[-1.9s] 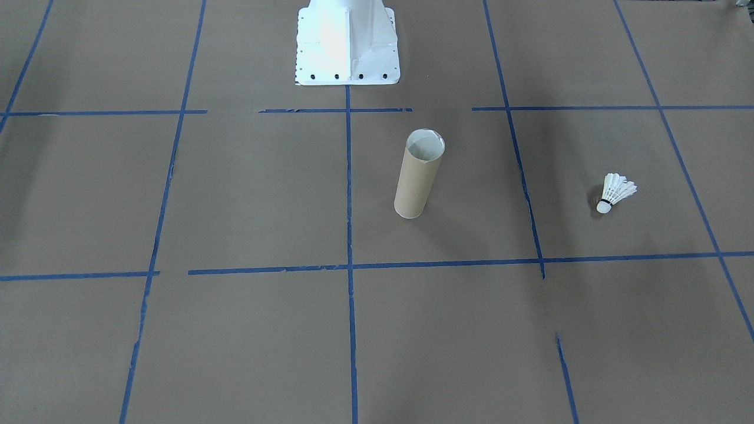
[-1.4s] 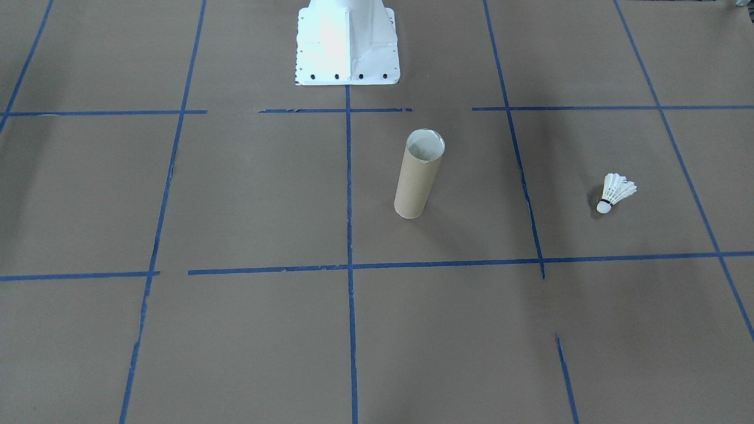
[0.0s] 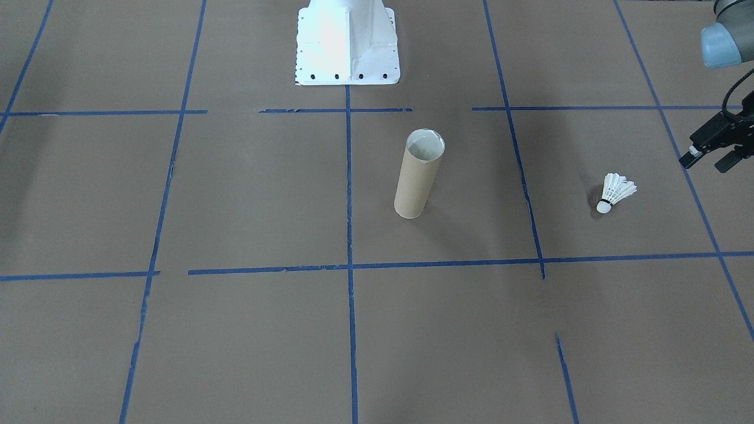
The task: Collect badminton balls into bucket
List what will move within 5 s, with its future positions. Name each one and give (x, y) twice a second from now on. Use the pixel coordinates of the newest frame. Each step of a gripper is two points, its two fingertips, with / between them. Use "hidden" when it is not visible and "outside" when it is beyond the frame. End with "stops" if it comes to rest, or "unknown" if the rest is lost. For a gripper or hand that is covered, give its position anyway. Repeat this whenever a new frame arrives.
white shuttlecock: (615, 192) (615, 192) (615, 192) (615, 192) (615, 192) (616, 194) (612, 184) (605, 163) (590, 124) (578, 87) (559, 66)
black two-finger gripper: (683, 164)/(720, 168) (673, 165)/(701, 169) (663, 167)/(683, 170) (645, 174)/(660, 176) (624, 183)/(634, 185) (610, 192)/(616, 194) (607, 185)/(611, 188) (602, 162)/(606, 166) (588, 120)/(591, 124) (574, 80)/(578, 84) (550, 58)/(555, 62)

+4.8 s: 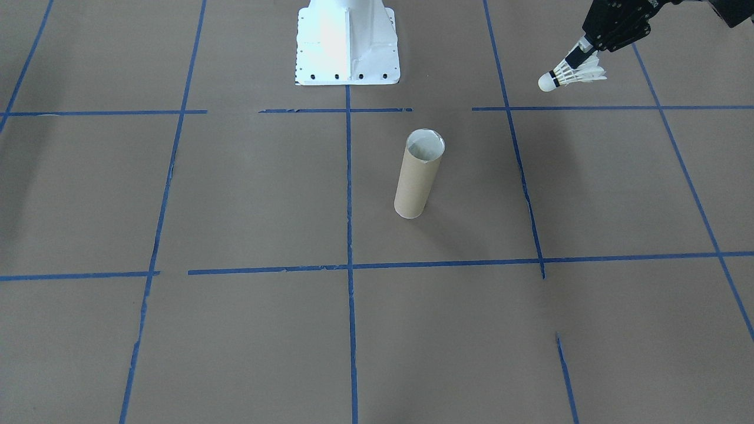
white shuttlecock: (574, 71) (544, 62) (513, 53) (486, 63) (461, 80) (444, 96) (440, 109) (437, 122) (433, 132) (429, 139) (426, 145)
black two-finger gripper: (568, 61)/(573, 66) (533, 55)/(537, 59) (497, 48)/(502, 52) (469, 61)/(474, 62) (443, 83)/(449, 81) (426, 102)/(432, 97) (422, 114)/(428, 110) (418, 127)/(424, 123) (414, 129)/(431, 126) (410, 121)/(449, 119) (406, 113)/(466, 112)

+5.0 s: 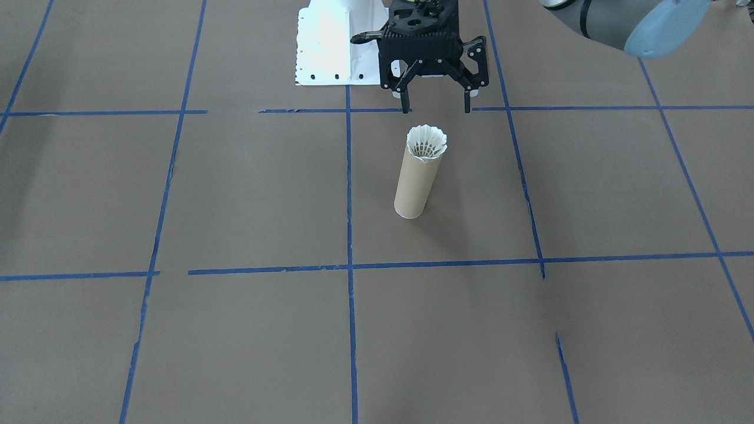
black two-finger gripper: (405, 112)/(468, 112) (506, 145)/(567, 149) (607, 179)/(666, 186) (696, 208)/(753, 219) outside outside outside outside outside outside outside

